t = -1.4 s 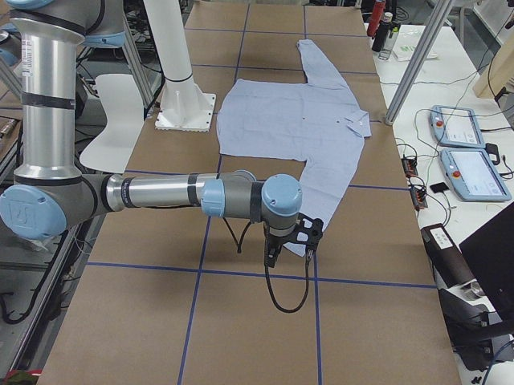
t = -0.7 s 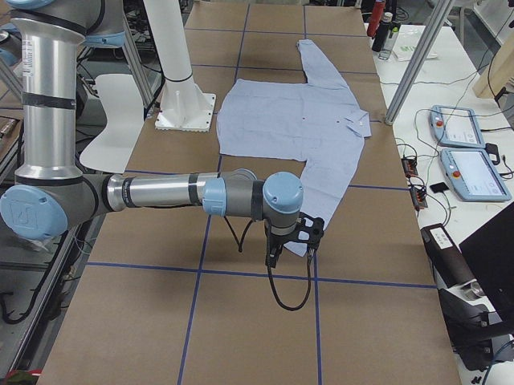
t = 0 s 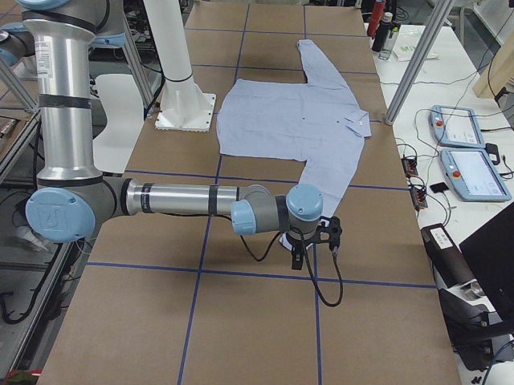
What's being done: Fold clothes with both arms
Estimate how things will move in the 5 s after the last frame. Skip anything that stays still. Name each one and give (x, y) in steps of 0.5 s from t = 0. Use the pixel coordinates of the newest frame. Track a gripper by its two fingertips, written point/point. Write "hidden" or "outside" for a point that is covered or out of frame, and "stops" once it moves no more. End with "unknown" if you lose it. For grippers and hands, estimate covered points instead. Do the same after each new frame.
robot's right gripper: (297, 234)/(295, 262) (300, 241)/(303, 267) (300, 231)/(302, 255) (295, 230)/(293, 253) (291, 231)/(290, 252) (288, 233)/(287, 252) (288, 236)/(286, 251) (288, 238)/(287, 248) (288, 241)/(287, 245) (286, 245)/(286, 245) (297, 222)/(297, 222)

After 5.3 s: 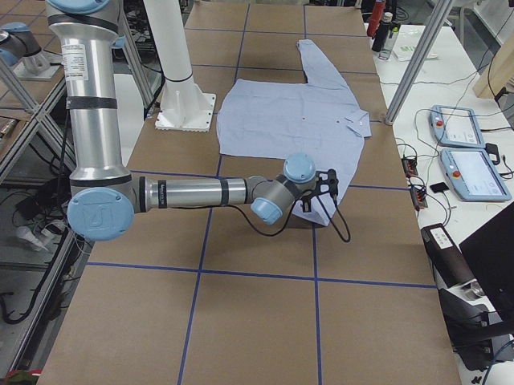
light blue long-sleeved shirt: (299, 128) (297, 123) (296, 119) stops
robot's left gripper: outside outside outside outside outside outside outside outside outside outside (308, 8)/(311, 15)
robot's right gripper: (308, 198)/(308, 198) (333, 137)/(333, 137) (343, 87)/(343, 87) (342, 73)/(342, 73) (338, 78)/(338, 78) (330, 89)/(330, 89) (326, 90)/(326, 90) (324, 84)/(326, 88) (321, 77)/(327, 89) (324, 79)/(328, 91) (327, 93)/(330, 107)

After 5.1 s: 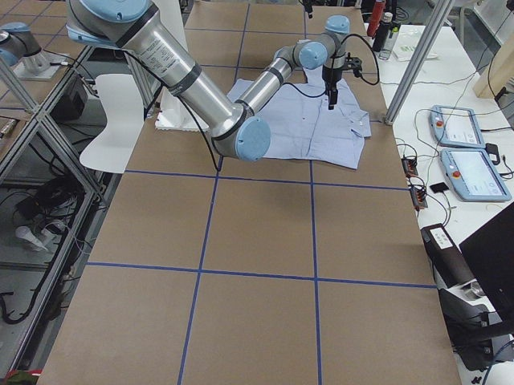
robot's left gripper: (307, 12)/(311, 19) (303, 27)/(307, 34) (301, 32)/(305, 38) (301, 35)/(304, 41) (301, 36)/(304, 42) (302, 38)/(305, 42) stops
robot's right gripper: (328, 97)/(331, 110) (329, 110)/(335, 125) (323, 118)/(329, 133) stops

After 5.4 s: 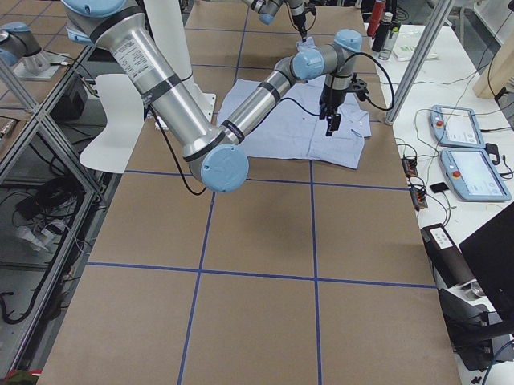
robot's left gripper: (305, 41)/(305, 41) (311, 35)/(311, 35) (325, 30)/(325, 30) (334, 39)/(334, 39) (328, 59)/(328, 59) (322, 81)/(322, 81) (308, 105)/(308, 105) (292, 122)/(292, 123) (293, 117)/(296, 120) (311, 103)/(316, 108) (319, 94)/(324, 101)
robot's right gripper: (322, 120)/(328, 136) (322, 124)/(328, 140) (317, 139)/(324, 155) (312, 155)/(319, 173) (311, 159)/(318, 177) (310, 164)/(317, 183) (310, 166)/(317, 185) (310, 166)/(317, 185) (313, 165)/(321, 184) (315, 156)/(321, 175) (310, 139)/(312, 158)

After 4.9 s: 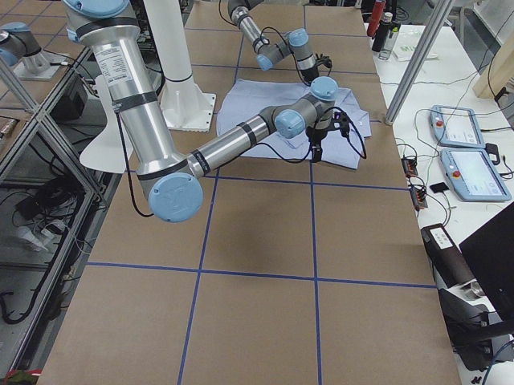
robot's left gripper: (317, 97)/(322, 103) (317, 87)/(320, 93) (305, 72)/(308, 78) (291, 59)/(293, 64) stops
robot's right gripper: (312, 144)/(315, 163) (303, 130)/(303, 149) (280, 124)/(280, 142) (247, 131)/(244, 148) (227, 144)/(224, 161) (222, 146)/(220, 162) (219, 145)/(217, 161) (219, 146)/(217, 160) (219, 150)/(218, 157) stops

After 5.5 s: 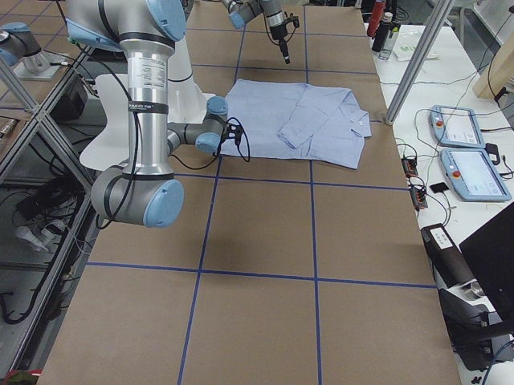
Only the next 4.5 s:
robot's left gripper: (288, 58)/(289, 63) (288, 58)/(289, 63) (288, 58)/(289, 63) (287, 57)/(288, 63) (270, 57)/(272, 63) (245, 69)/(249, 75) (240, 73)/(243, 79) stops
robot's right gripper: (218, 151)/(218, 156) (218, 153)/(218, 155) (219, 151)/(219, 151) (220, 146)/(220, 146) (222, 144)/(222, 144) (225, 140)/(225, 140) (228, 139)/(228, 139) (230, 139)/(230, 139) (233, 137)/(232, 141) (235, 129)/(232, 146)

